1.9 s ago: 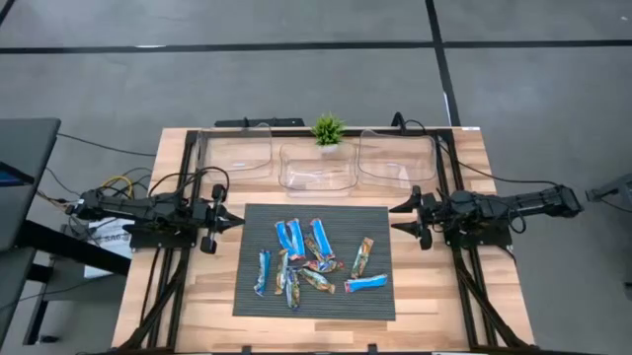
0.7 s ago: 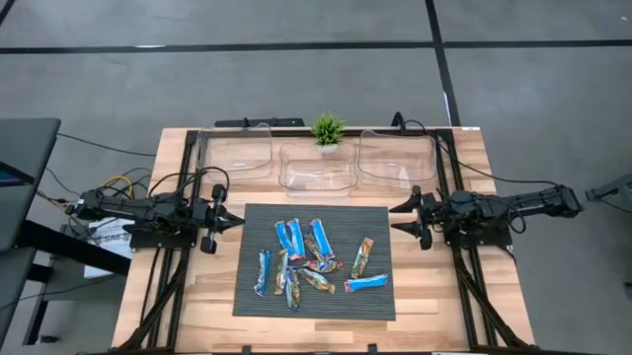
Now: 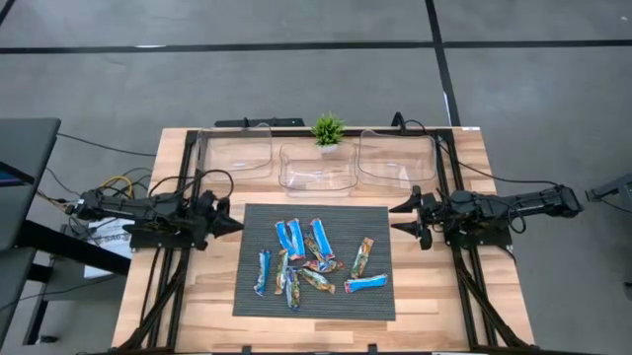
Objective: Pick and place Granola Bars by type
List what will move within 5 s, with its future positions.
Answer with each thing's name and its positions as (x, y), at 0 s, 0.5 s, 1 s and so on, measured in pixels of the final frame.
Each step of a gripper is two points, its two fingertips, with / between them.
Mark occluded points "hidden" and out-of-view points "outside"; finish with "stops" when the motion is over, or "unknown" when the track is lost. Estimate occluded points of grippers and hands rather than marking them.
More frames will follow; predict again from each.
blue and brown granola bar: (263, 272) (263, 272) (263, 272) (263, 272) (263, 272) (263, 272) (263, 272) (263, 272) (263, 273) (262, 273) (282, 242)
robot's left gripper: (244, 228)/(244, 228) (246, 209)/(246, 209) (242, 196)/(241, 195) (243, 191)/(240, 191) (256, 183)/(257, 188) (266, 202)/(271, 208) (255, 246)/(262, 250) (260, 260)/(267, 264) (262, 264)/(267, 266) (263, 265)/(263, 266) (284, 231)/(284, 231)
robot's right gripper: (390, 225)/(389, 212) (390, 225)/(389, 212) (391, 223)/(389, 211) (408, 200)/(399, 198) (405, 184)/(397, 179) (371, 213)/(373, 203) (374, 220)/(381, 211) (376, 225)/(383, 216) (376, 225)/(383, 216) (376, 225)/(383, 216) (368, 219)/(374, 210)

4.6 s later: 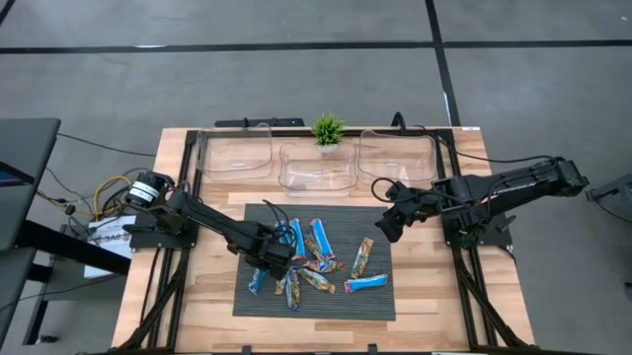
blue and brown granola bar: (262, 273) (287, 235) (301, 167) hidden (332, 173) stops
blue and brown granola bar: (315, 249) (315, 249) (315, 249) (315, 249) (315, 249) (315, 249) hidden hidden hidden (330, 220) (323, 172)
robot's left gripper: (262, 263)/(262, 263) (293, 214)/(293, 215) (305, 147)/(306, 148) (304, 144)/(309, 148) (313, 162)/(317, 168) (316, 212)/(312, 220) (315, 244)/(310, 250) (326, 246)/(322, 252) (323, 253)/(323, 253) (327, 220)/(327, 220) (319, 159)/(319, 159)
robot's right gripper: (376, 225)/(383, 216) (368, 216)/(374, 207) (371, 171)/(381, 162) (372, 167)/(382, 159) (370, 171)/(380, 162) (366, 198)/(371, 186) (372, 226)/(373, 212) (377, 233)/(377, 219) (377, 233)/(377, 219) (372, 219)/(374, 205) (371, 185)/(379, 171)

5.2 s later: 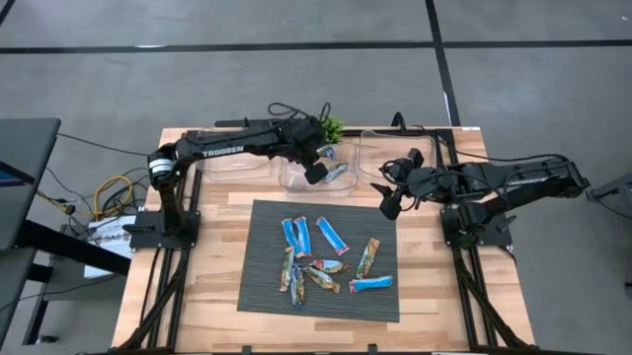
blue and brown granola bar: (320, 153) (318, 167) (318, 171) (318, 171) (318, 171) (318, 171) (318, 171) (318, 171) (318, 171) (318, 171) hidden
robot's left gripper: (317, 157)/(318, 158) (314, 164)/(318, 170) (299, 205)/(302, 209) (302, 250)/(307, 252) (303, 284)/(308, 286) (294, 285)/(305, 287) (293, 289)/(304, 291) (299, 289)/(301, 289) (310, 283)/(311, 283) (316, 242)/(317, 243) (309, 189)/(310, 190)
robot's right gripper: (371, 184)/(379, 170) (371, 187)/(378, 173) (375, 195)/(382, 181) (378, 206)/(384, 192) (381, 214)/(386, 200) (381, 214)/(385, 200) (380, 214)/(384, 200) (380, 214)/(384, 200) (380, 215)/(383, 200) (379, 243)/(374, 227) (373, 190)/(377, 176)

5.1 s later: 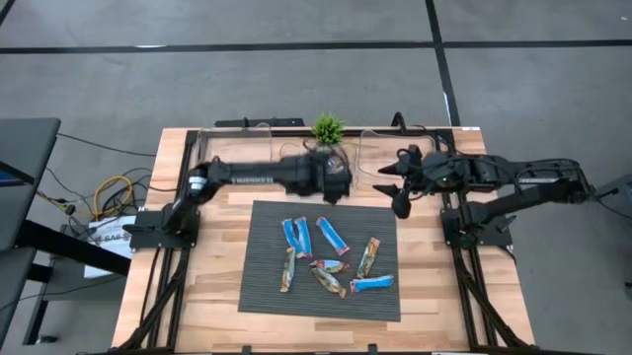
blue and pink granola bar: (372, 283) (372, 283) (372, 283) (372, 283) (372, 283) (372, 284) (372, 284) (361, 266) (353, 252) hidden hidden
robot's left gripper: (309, 177)/(310, 177) (320, 154)/(324, 157) (321, 157)/(327, 163) (306, 178)/(309, 182) (290, 206)/(292, 209) (290, 245)/(290, 249) (288, 251)/(289, 254) (288, 251)/(289, 254) (293, 238)/(294, 241) (300, 209)/(301, 212) (297, 204)/(298, 207)
robot's right gripper: (373, 186)/(378, 172) (377, 181)/(382, 167) (381, 195)/(386, 181) (394, 235)/(395, 220) (388, 270)/(388, 254) (379, 292)/(379, 277) (378, 290)/(378, 276) (374, 283)/(374, 282) (353, 237)/(353, 235) (384, 166)/(385, 164) (395, 156)/(401, 154)

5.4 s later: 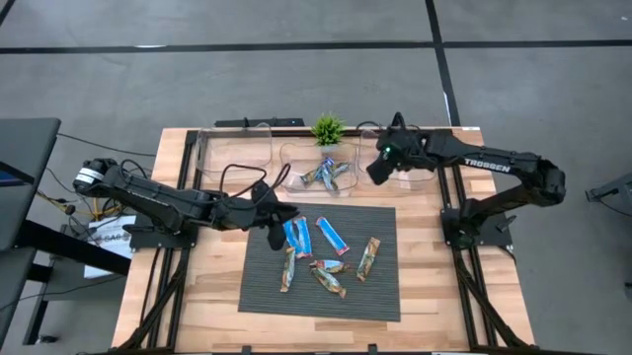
blue and pink granola bar: (332, 236) (332, 236) (332, 236) (332, 236) (332, 237) (327, 234) hidden hidden hidden (380, 169) (380, 169)
robot's left gripper: (298, 209)/(300, 212) (299, 220)/(300, 223) (298, 224)/(299, 227) (296, 227)/(297, 230) (295, 231)/(295, 234) (291, 226)/(292, 229) (292, 210)/(293, 214) (294, 206)/(295, 209) (294, 207)/(295, 211) (294, 218)/(295, 221) (291, 221)/(291, 225)
robot's right gripper: (378, 164)/(387, 157) (354, 220)/(361, 211) (333, 237)/(341, 226) (329, 238)/(337, 228) (329, 245)/(336, 237) (328, 241)/(329, 239) (340, 181)/(341, 180) (394, 147)/(396, 146) (393, 149)/(400, 144) (353, 193)/(359, 182) (340, 268)/(341, 255)

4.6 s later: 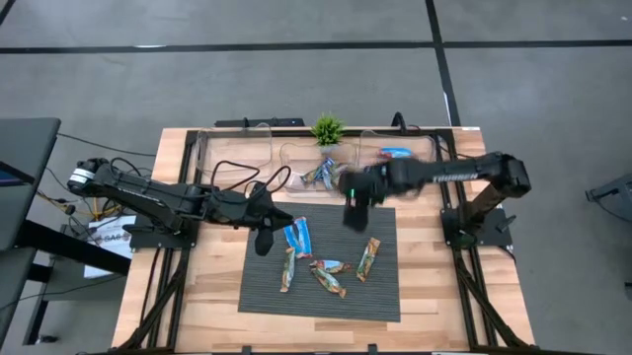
blue and pink granola bar: (330, 265) (330, 265) hidden hidden hidden hidden hidden (392, 156) (391, 166) hidden hidden
robot's left gripper: (294, 218)/(294, 222) (290, 221)/(291, 225) (290, 223)/(290, 226) (289, 223)/(290, 226) (289, 223)/(290, 226) (290, 220)/(291, 224) (299, 216)/(299, 220) (300, 209)/(301, 213) (296, 212)/(297, 215) (296, 222)/(298, 223) (302, 235)/(308, 238)
robot's right gripper: (349, 211)/(354, 199) (339, 275)/(340, 262) (335, 271)/(336, 260) (335, 269)/(335, 262) (331, 262)/(331, 262) (330, 214)/(330, 214) (383, 152)/(383, 152) (398, 143)/(399, 143) (386, 153)/(392, 149) (346, 182)/(351, 177) (369, 193)/(373, 186)

